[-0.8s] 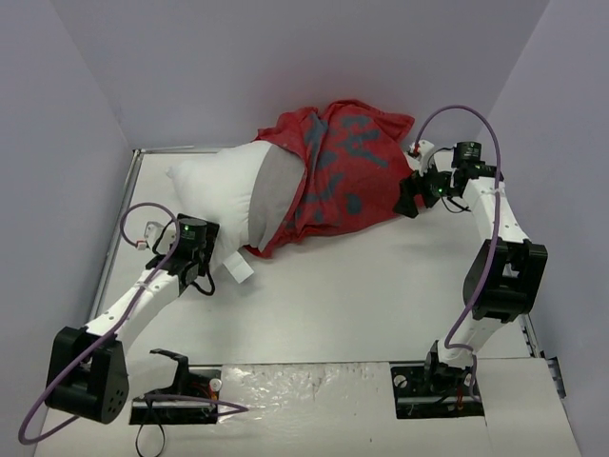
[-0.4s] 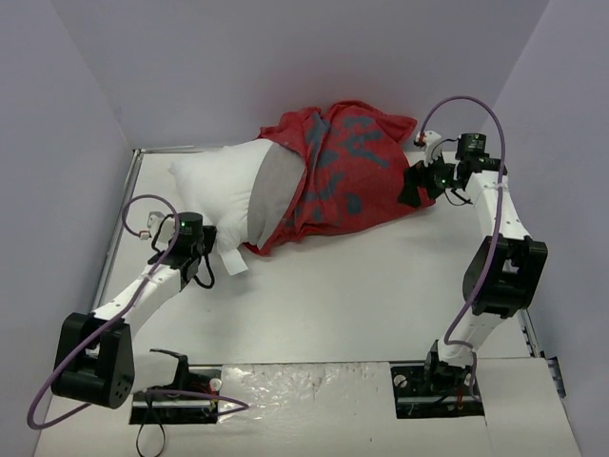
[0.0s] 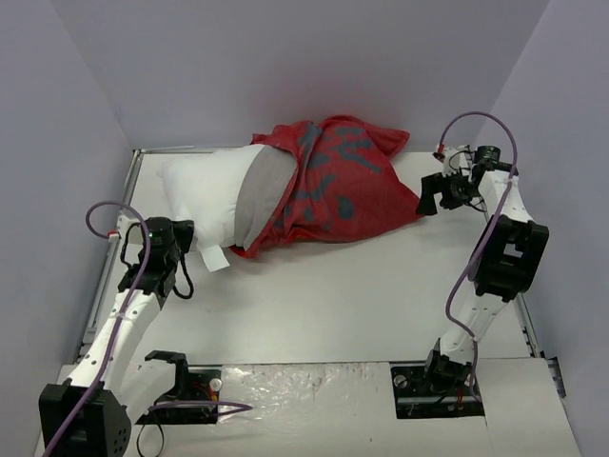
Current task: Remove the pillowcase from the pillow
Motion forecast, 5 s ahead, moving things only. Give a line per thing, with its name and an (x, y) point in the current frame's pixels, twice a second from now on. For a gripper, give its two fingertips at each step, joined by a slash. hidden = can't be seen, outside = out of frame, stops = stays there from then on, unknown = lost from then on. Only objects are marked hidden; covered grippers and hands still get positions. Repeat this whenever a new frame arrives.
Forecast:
white pillow: (264, 192) (262, 193) (256, 202) (240, 210) (221, 215) (212, 214) (232, 214) (260, 230) (273, 239) (274, 241) (272, 252)
red patterned pillowcase: (320, 187) (319, 187) (340, 198) (362, 213) (386, 224) (384, 234) (378, 256) (405, 252) (419, 248) stops
robot's left gripper: (189, 223)/(189, 222) (186, 226)/(186, 225) (163, 218)/(164, 217) (132, 199)/(133, 199) (88, 174)/(88, 173) (85, 157)/(85, 156) (143, 171)/(143, 170) (139, 224)/(166, 205) (223, 171)/(255, 168) (262, 196)/(290, 202) (264, 209)/(264, 209)
robot's right gripper: (415, 212)/(436, 204) (397, 217)/(400, 212) (445, 203)/(445, 203) (499, 203)/(499, 203) (538, 199)/(538, 199) (526, 206)/(526, 206) (410, 228)/(411, 225) (401, 194)/(421, 177) (392, 178)/(414, 181) (382, 191)/(395, 199) (394, 185)/(394, 185)

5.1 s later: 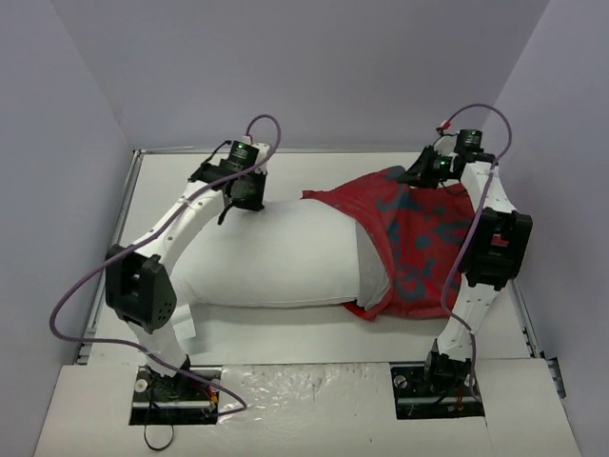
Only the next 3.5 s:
white pillow: (271, 254) (238, 245) (203, 235) (212, 228) (216, 236) (209, 242) (212, 239) (215, 232)
red patterned pillowcase: (422, 244) (424, 227) (425, 194) (424, 164) (419, 176) (415, 192) (412, 205) (412, 215)
robot's left gripper: (260, 206)/(260, 206) (180, 217)/(180, 217) (163, 199)/(163, 199) (174, 189)/(174, 189) (181, 207)/(181, 207) (166, 225)/(166, 225) (174, 201)/(174, 201) (174, 178)/(198, 154)
robot's right gripper: (399, 181)/(399, 181) (450, 152)/(450, 152) (450, 109)/(450, 109) (454, 83)/(454, 83) (441, 107)/(441, 107) (440, 118)/(440, 118) (431, 147)/(436, 146) (452, 166)/(488, 156)

